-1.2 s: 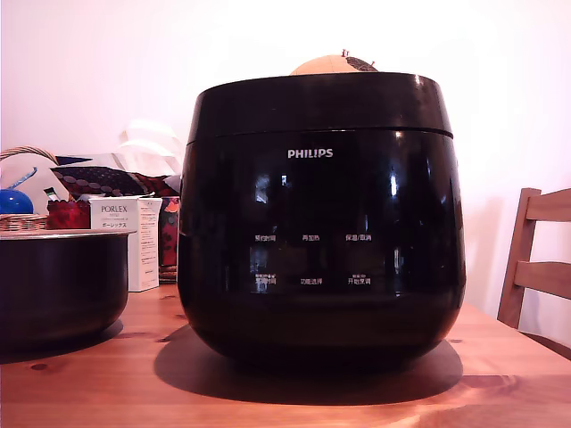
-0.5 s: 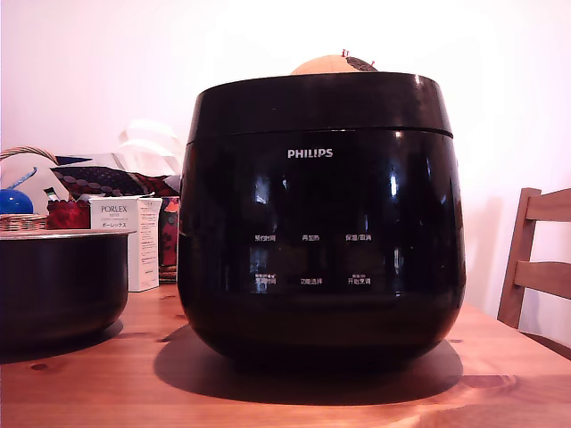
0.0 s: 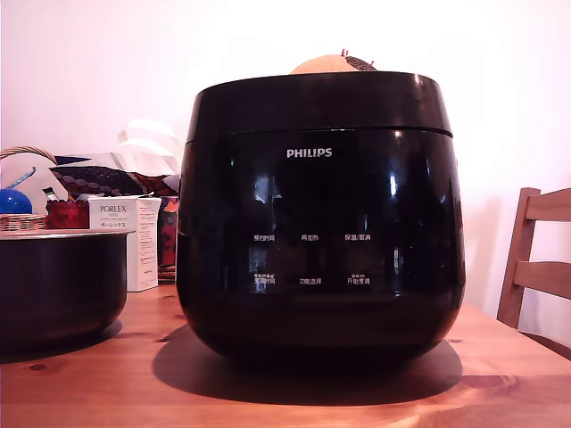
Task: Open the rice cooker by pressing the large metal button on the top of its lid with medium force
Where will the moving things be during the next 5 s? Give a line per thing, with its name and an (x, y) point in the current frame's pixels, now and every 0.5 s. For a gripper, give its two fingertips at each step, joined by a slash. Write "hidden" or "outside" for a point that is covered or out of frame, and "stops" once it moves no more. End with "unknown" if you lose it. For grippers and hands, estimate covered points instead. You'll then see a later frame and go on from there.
black robot gripper: outside outside outside (326, 33)/(322, 35) (324, 59)/(320, 60) (338, 76)/(334, 77) (355, 79)/(352, 80) (352, 77)/(348, 77) (329, 78)/(326, 79) (319, 80)/(315, 81) (319, 82)/(315, 83)

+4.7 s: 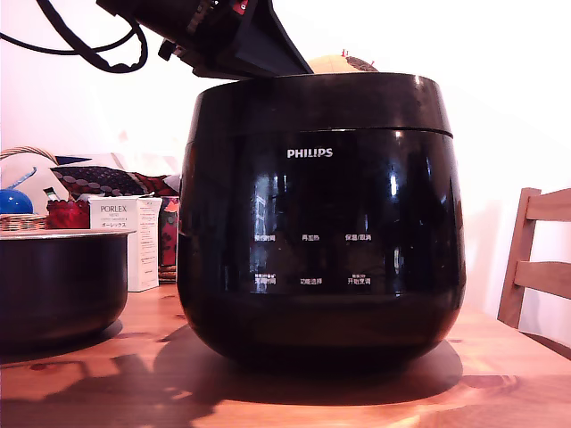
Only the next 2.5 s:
black rice cooker lid: (319, 106) (319, 106) (319, 100) (319, 95) (319, 89) (319, 72)
black robot gripper: (319, 81)/(315, 82) (319, 82)/(315, 83) (311, 70)/(307, 72) (303, 59)/(299, 60) (295, 47)/(292, 49) (244, 17)/(240, 20)

